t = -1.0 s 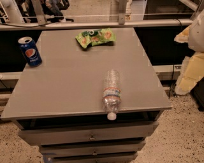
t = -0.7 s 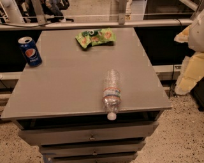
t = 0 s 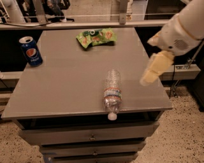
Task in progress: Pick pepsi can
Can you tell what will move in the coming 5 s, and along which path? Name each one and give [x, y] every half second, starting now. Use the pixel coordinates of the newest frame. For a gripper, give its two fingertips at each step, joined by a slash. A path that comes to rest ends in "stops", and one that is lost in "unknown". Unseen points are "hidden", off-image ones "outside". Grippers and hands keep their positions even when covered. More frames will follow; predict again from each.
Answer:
robot gripper: [143, 83]/[149, 42] [99, 75]/[109, 39] [84, 73]/[96, 38] [79, 73]/[91, 40] [69, 72]/[81, 43] [58, 69]/[72, 43] [47, 66]/[60, 41] [35, 63]/[49, 38] [27, 60]/[41, 38] [26, 56]/[36, 41] [28, 54]/[37, 42]

